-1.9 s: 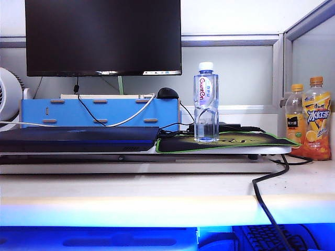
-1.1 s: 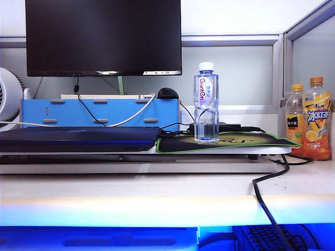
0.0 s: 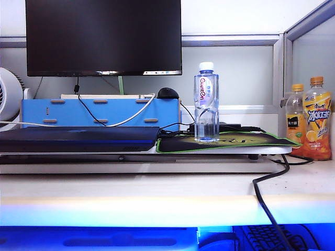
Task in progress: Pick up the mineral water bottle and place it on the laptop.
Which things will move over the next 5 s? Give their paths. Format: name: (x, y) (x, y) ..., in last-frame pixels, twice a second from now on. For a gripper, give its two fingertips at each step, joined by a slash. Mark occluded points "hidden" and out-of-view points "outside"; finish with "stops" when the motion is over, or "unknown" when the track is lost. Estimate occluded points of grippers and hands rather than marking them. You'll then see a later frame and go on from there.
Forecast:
robot's right gripper: outside outside (312, 39)/(312, 39) (263, 4)/(263, 4) (247, 39)/(247, 39) (214, 17)/(214, 17) (228, 46)/(228, 46) (232, 62)/(237, 62) (209, 89)/(237, 91) (195, 77)/(221, 78) (197, 84)/(225, 82)

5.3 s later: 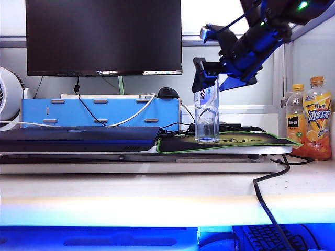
clear mineral water bottle: (207, 102) (207, 102) (206, 102) (205, 102) (197, 92) (182, 74) (148, 46) (123, 46) (113, 63) (109, 75) (109, 86)
robot's right gripper: (193, 91)/(219, 90) (190, 109)/(217, 107) (191, 106)/(218, 104) (190, 105)/(209, 103) (193, 103)/(204, 103) (172, 78)/(182, 79) (139, 45)/(150, 49) (112, 43)/(122, 48) (101, 63)/(112, 66) (98, 76)/(110, 78) (97, 88)/(109, 90)

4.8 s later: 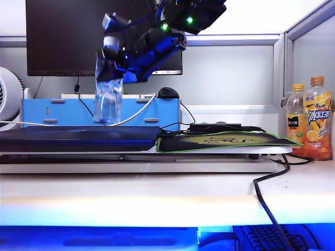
clear mineral water bottle: (109, 81) (108, 89) stops
robot's right gripper: (98, 80)/(109, 82) (98, 89)/(109, 90) (98, 91)/(109, 92) (89, 88)/(117, 90) (88, 80)/(116, 83) (97, 32)/(126, 37) outside outside outside outside outside

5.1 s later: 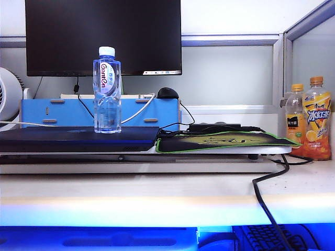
robot's right gripper: outside (280, 57)/(329, 60) (305, 98)/outside outside outside outside outside outside outside stops

